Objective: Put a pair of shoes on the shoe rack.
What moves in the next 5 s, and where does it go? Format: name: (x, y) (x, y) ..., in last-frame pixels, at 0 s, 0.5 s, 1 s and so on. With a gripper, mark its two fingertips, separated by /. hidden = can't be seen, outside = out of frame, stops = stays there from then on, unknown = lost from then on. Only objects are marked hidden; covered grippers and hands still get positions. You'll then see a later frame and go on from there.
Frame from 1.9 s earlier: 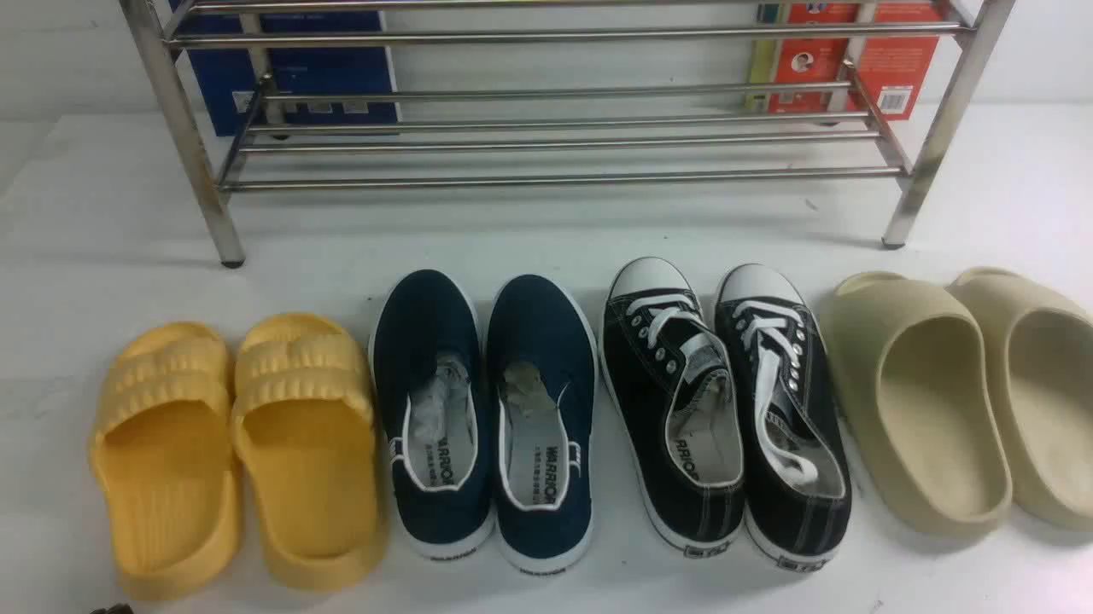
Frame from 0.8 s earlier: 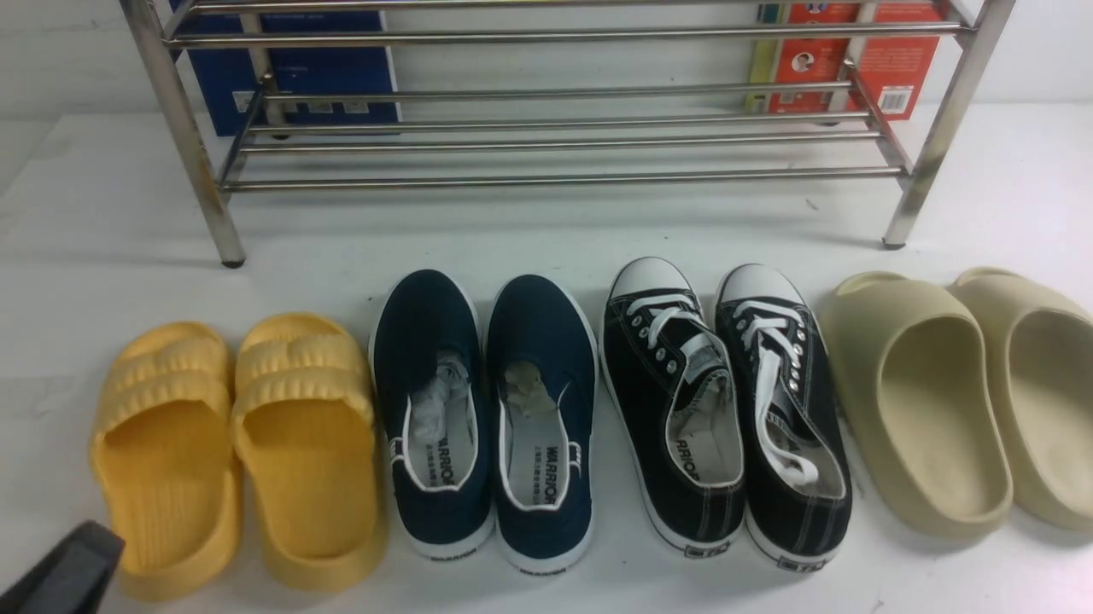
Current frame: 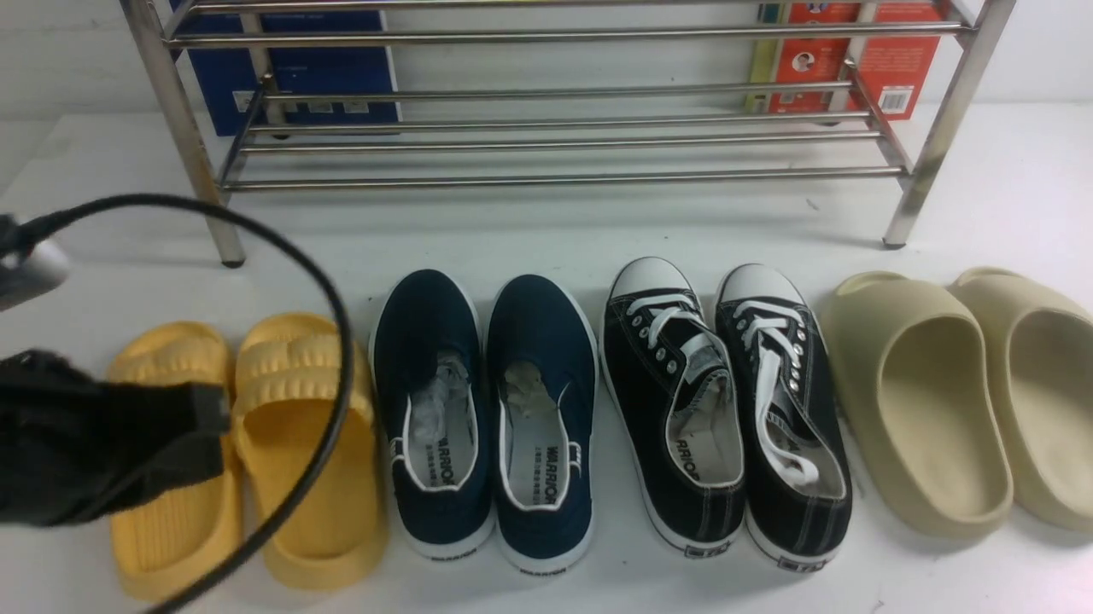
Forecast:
navy slip-on shoe: (432, 413) (432, 413) (432, 413) (435, 411) (442, 306) (421, 204) (410, 140) (415, 123) (415, 136) stops
robot's left gripper: (207, 458)/(207, 458) (403, 404)/(404, 404) (385, 443)/(432, 443) (404, 451)/(409, 451) (386, 347)/(392, 347) (371, 212)/(376, 211) (380, 162)/(385, 161) (384, 144)/(388, 143) (373, 130)/(397, 123) (330, 140)/(358, 132) (373, 283)/(384, 282)

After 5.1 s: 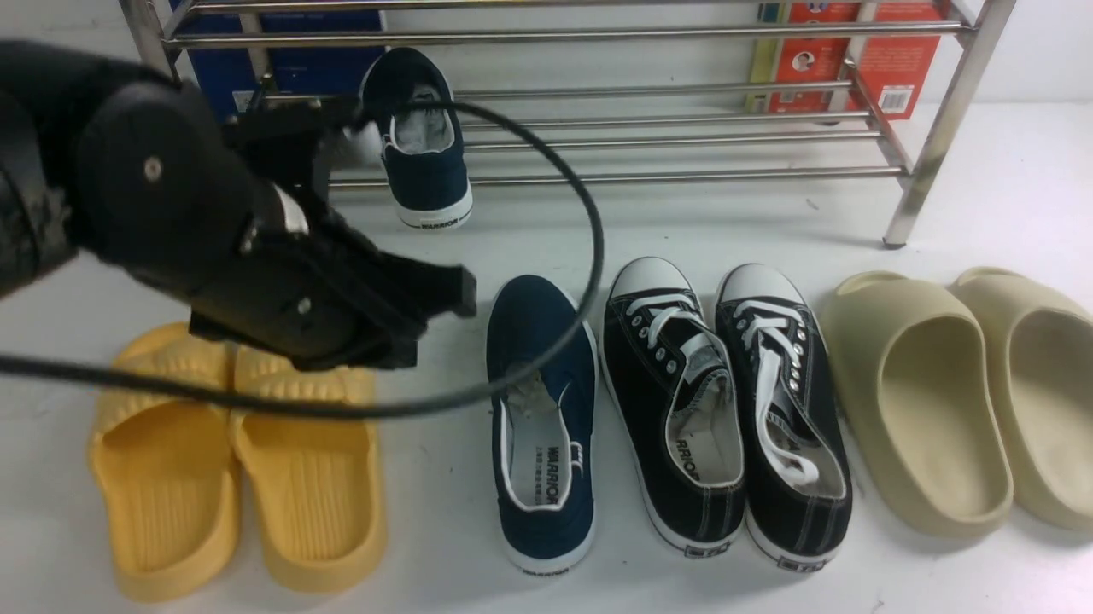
navy slip-on shoe: (543, 421) (543, 421) (543, 421) (543, 421) (543, 421) (543, 421) (543, 421) (540, 423) (534, 359) (555, 240) (544, 163)
robot's left gripper: (393, 344)/(405, 343) (430, 456)/(448, 453) (510, 457)/(547, 453) (564, 464)/(603, 465) (573, 490)/(613, 494) (567, 472)/(606, 477) (546, 481)/(584, 489) (569, 505)/(586, 508) (575, 448)/(577, 449) (614, 295)/(616, 295) (587, 217)/(588, 217)

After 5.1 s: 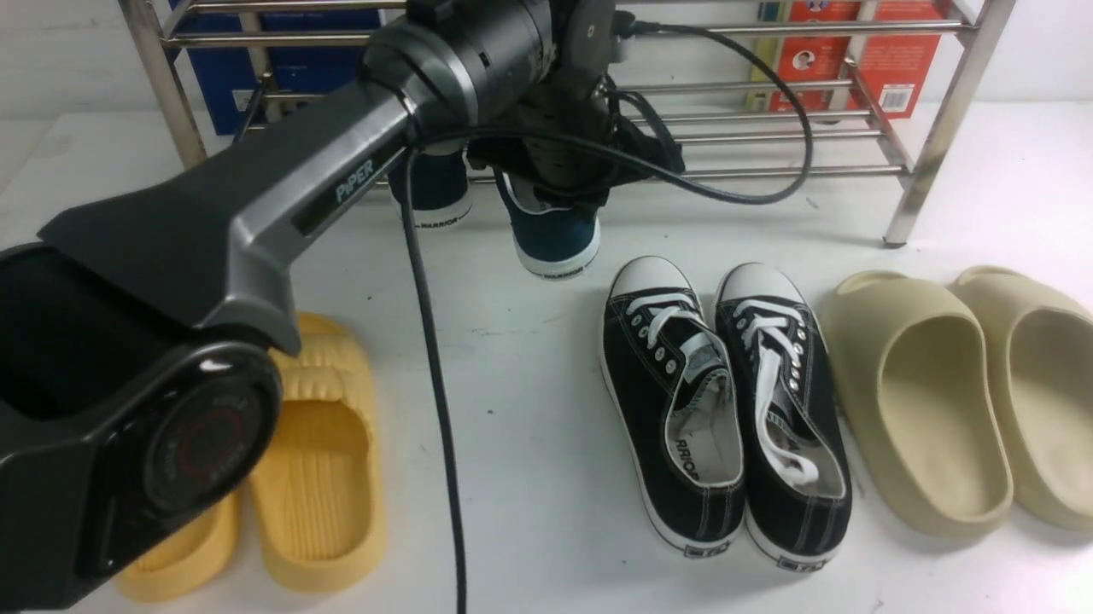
navy slip-on shoe: (540, 150) (507, 125) (508, 116) (510, 111) (511, 107) (512, 111) (509, 99) (519, 133) stops
robot's left gripper: (583, 205)/(585, 205) (553, 171)/(555, 171) (557, 161)/(559, 161) (552, 140)/(553, 140) (551, 138)/(553, 139) (537, 126)/(559, 131) (530, 99)/(559, 106) (531, 112)/(561, 117) (516, 123)/(525, 124) (354, 196)/(354, 196) (275, 406)/(275, 406)

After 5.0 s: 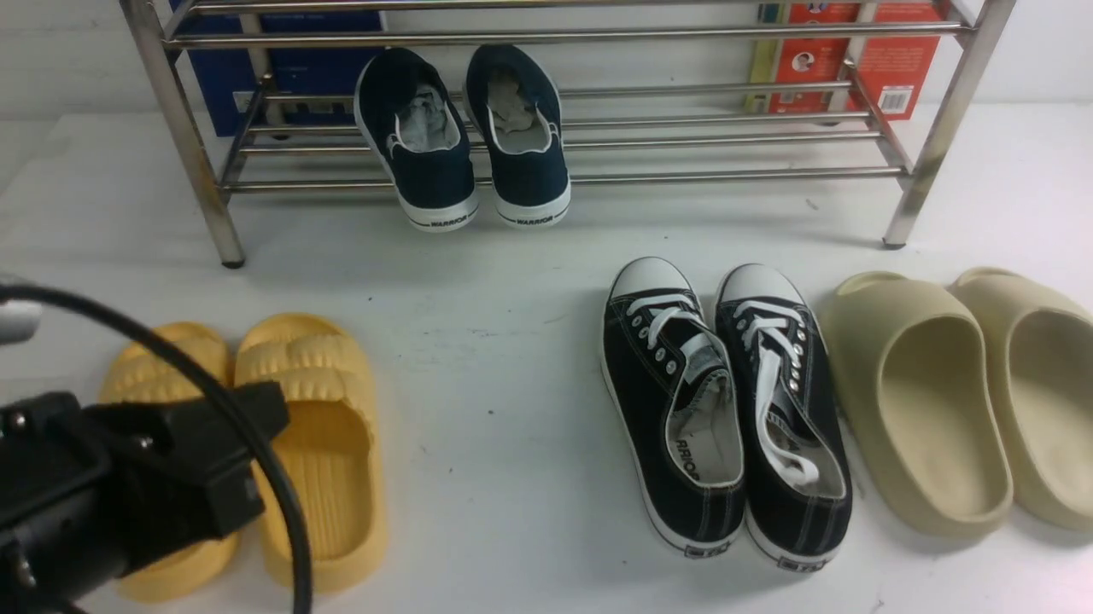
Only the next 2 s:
robot's left gripper: (275, 406)/(275, 406) (270, 443)/(270, 443) (141, 454)/(141, 454) outside outside

